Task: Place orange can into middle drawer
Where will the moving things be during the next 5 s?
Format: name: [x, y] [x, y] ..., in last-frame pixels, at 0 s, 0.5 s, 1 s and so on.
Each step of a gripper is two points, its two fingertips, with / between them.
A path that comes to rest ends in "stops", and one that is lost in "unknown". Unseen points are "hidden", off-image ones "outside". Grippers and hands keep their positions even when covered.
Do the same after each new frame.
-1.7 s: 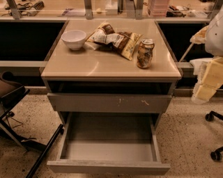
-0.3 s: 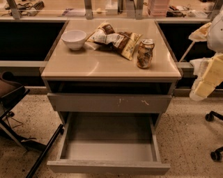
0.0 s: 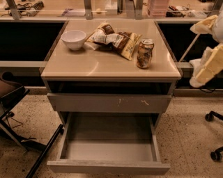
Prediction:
orange can: [145, 54] [145, 54] [145, 54] [145, 54] [145, 54] [145, 54] [145, 54] [145, 54] [146, 55] [146, 56] [160, 63]
robot gripper: [193, 84]/[191, 29] [170, 57]/[172, 18] [153, 40]/[158, 14] [150, 44]/[158, 17] [145, 49]/[154, 24] [139, 54]/[148, 33] [133, 60]/[143, 41] [133, 59]/[141, 43] [134, 57]/[141, 45] [137, 56]/[142, 46] [152, 62]/[157, 52]

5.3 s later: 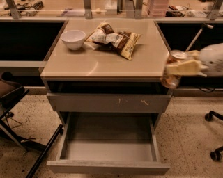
orange can: [174, 69] [198, 80] [188, 94] [172, 111] [154, 122] [141, 131] [138, 135] [132, 137] [128, 136] stops
robot gripper: [166, 69]/[171, 57] [191, 80]/[195, 64] [179, 94]/[185, 80] [163, 112]/[169, 100] [146, 123]/[152, 113] [134, 132]/[140, 122] [131, 136]/[137, 126] [125, 137]/[130, 128] [121, 137]/[126, 129] stops

